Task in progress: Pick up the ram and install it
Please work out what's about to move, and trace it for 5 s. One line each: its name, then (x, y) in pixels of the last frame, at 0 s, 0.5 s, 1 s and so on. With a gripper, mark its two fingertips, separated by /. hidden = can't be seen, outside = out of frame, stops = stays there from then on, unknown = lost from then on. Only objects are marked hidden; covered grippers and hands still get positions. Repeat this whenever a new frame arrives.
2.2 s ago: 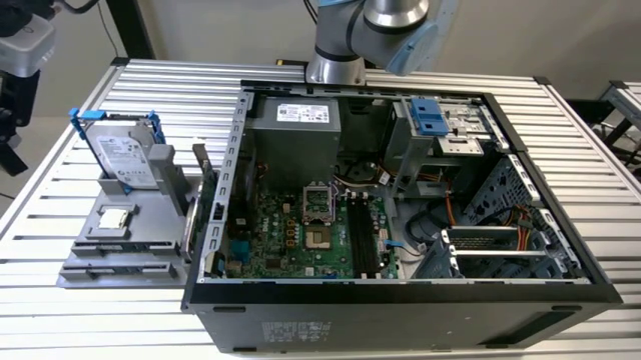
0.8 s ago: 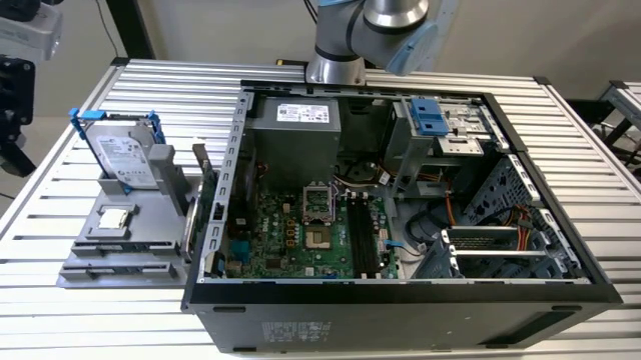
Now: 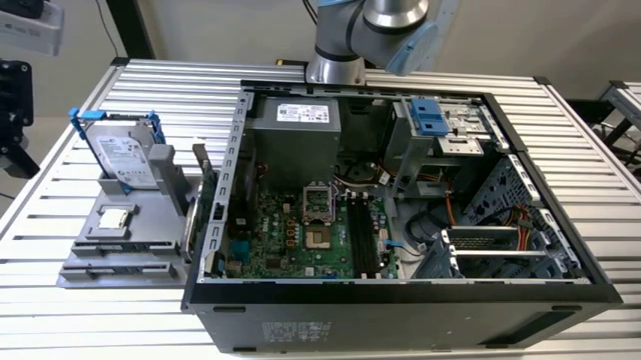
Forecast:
gripper: (29, 172)/(29, 172) (30, 173)/(30, 173) (31, 175)/(31, 175) (32, 176)/(32, 176) (32, 177)/(32, 177) (35, 165)/(24, 185) (40, 138)/(6, 204) stops

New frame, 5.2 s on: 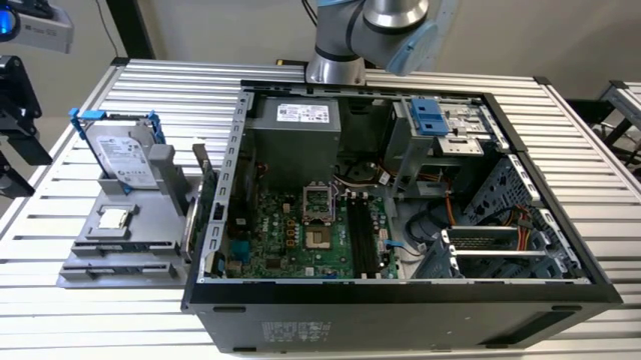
gripper: (46, 139)/(8, 205) (51, 141)/(14, 207) (55, 143)/(15, 208) (58, 145)/(16, 210) (59, 147)/(17, 212) (62, 152)/(22, 216) (67, 156)/(28, 220) (71, 161)/(33, 224) (74, 164)/(37, 228) (76, 168)/(41, 231) (79, 171)/(44, 234)

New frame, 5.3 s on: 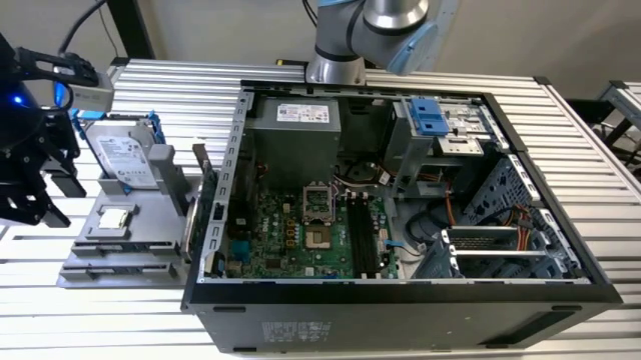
gripper: (80, 173)/(47, 236) (83, 177)/(50, 239) (86, 181)/(54, 243) (89, 185)/(58, 246) (91, 189)/(62, 250) (94, 193)/(66, 254) (97, 198)/(69, 258) (99, 204)/(71, 263) (101, 208)/(74, 267) (103, 213)/(76, 272) (105, 218)/(79, 275)

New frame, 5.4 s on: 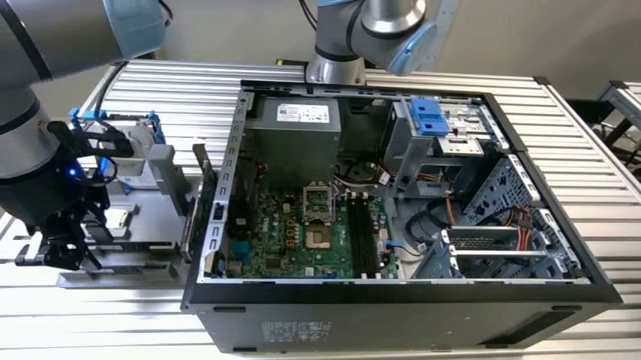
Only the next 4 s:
gripper: (107, 221)/(81, 279) (110, 225)/(84, 282) (112, 229)/(87, 285) (115, 232)/(90, 288) (116, 234)/(92, 289) (118, 236)/(93, 291) stops

